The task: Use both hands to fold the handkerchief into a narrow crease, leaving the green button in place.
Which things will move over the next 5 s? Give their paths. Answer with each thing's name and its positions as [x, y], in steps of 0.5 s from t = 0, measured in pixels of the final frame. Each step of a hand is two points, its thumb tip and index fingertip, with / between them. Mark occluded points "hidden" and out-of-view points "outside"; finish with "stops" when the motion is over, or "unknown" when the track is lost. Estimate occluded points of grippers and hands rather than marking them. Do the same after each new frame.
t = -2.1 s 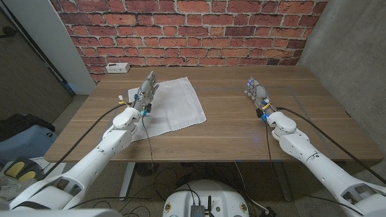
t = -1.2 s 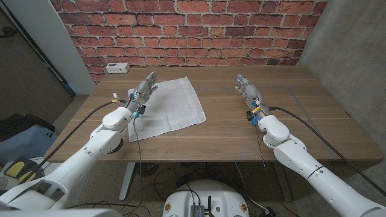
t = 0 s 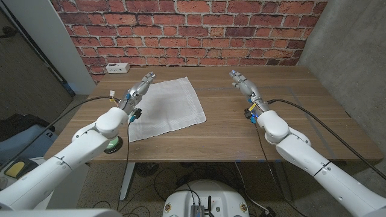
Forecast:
left robot hand: [154, 75]/[152, 72] [154, 77]/[150, 73] [155, 79]/[149, 74] [154, 81]/[147, 75] [155, 85]/[144, 77] [154, 90]/[140, 80] [152, 95]/[136, 83] [151, 101]/[134, 88] [149, 106]/[134, 92] [149, 111]/[134, 97] [148, 115]/[135, 102]
right robot hand: [233, 84]/[230, 72] [225, 79]/[226, 71] [217, 75]/[221, 71] [213, 78]/[218, 72] [209, 82]/[214, 74] [205, 86]/[211, 77] [201, 90]/[208, 79] [196, 94]/[202, 82] [192, 98]/[198, 86] [190, 101]/[195, 90] [189, 105]/[195, 93]

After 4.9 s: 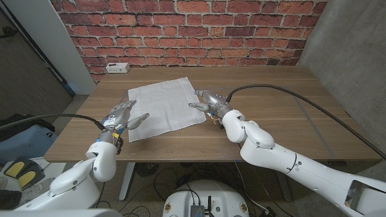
left robot hand: [148, 115]/[135, 101] [149, 118]/[136, 105] [148, 123]/[138, 109] [145, 128]/[139, 113] [144, 132]/[138, 118] [143, 135]/[138, 121] [141, 136]/[139, 125] [140, 135]/[140, 125] [138, 132]/[139, 125] [139, 131]/[139, 125] [141, 133]/[140, 127]
right robot hand: [189, 104]/[195, 92] [189, 108]/[195, 95] [190, 112]/[194, 99] [191, 115]/[194, 102] [193, 117]/[194, 103] [194, 118]/[194, 105] [195, 119]/[194, 106] [196, 119]/[195, 107] [198, 120]/[196, 110] [200, 119]/[197, 113] [201, 118]/[199, 114]

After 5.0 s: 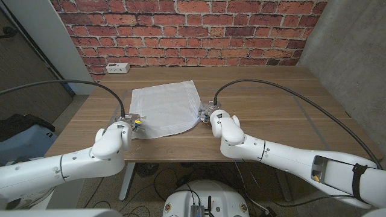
white handkerchief: [165, 110] [165, 110] [165, 109] [165, 107] [166, 105] [167, 104] [168, 103] [170, 103] [171, 103] stops
left robot hand: [141, 133]/[140, 127] [146, 135]/[143, 130] [147, 135]/[145, 129] [145, 130]/[143, 125] [141, 126]/[140, 122] [140, 123]/[139, 118] [140, 119]/[138, 113] [140, 115]/[137, 108] [140, 112]/[135, 103] [140, 107]/[134, 97] [139, 102]/[132, 90]
right robot hand: [201, 118]/[199, 114] [200, 118]/[197, 116] [200, 115]/[197, 112] [201, 113]/[199, 108] [203, 109]/[201, 106] [206, 106]/[205, 103] [210, 103]/[209, 100] [212, 99]/[211, 96] [213, 95]/[211, 92] [214, 91]/[211, 88] [212, 88]/[209, 85]

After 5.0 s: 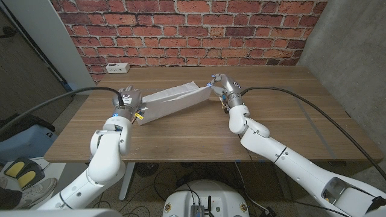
white handkerchief: [173, 102] [173, 102] [173, 101] [172, 100] [171, 100] [171, 100] [171, 101] [169, 100] [169, 100] [166, 101] [165, 101]
left robot hand: [139, 101]/[131, 90] [138, 98]/[131, 87] [137, 96]/[130, 86] [136, 94]/[129, 83] [136, 91]/[129, 81] [139, 89]/[131, 77] [139, 91]/[133, 81] [138, 93]/[132, 84] [137, 94]/[130, 84] [134, 94]/[123, 84] [131, 93]/[118, 83]
right robot hand: [212, 87]/[209, 84] [210, 85]/[207, 82] [208, 82]/[205, 79] [207, 80]/[204, 77] [206, 78]/[203, 76] [204, 77]/[201, 75] [203, 78]/[200, 76] stops

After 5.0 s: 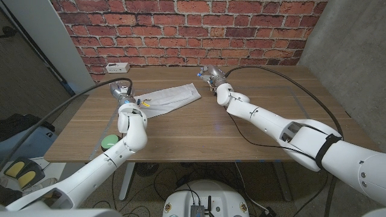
left robot hand: [131, 93]/[118, 83] [131, 91]/[115, 81] [136, 95]/[123, 87] [137, 99]/[127, 92] [138, 104]/[131, 97] [140, 105]/[133, 98] [142, 107]/[134, 99] stops
right robot hand: [201, 77]/[198, 75] [201, 78]/[198, 75] [197, 81]/[196, 76] [196, 83]/[194, 79] [194, 86]/[191, 83] [192, 87]/[190, 85] stops

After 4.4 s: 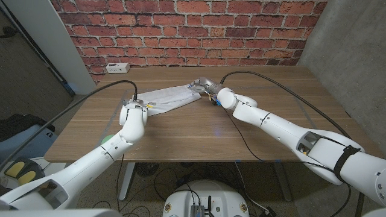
left robot hand: [144, 108]/[136, 101] [144, 108]/[137, 101] [144, 108]/[137, 101] [145, 109]/[137, 101] [147, 114]/[143, 105] [150, 118]/[146, 110] [147, 116]/[146, 107] [146, 116]/[145, 105] stops

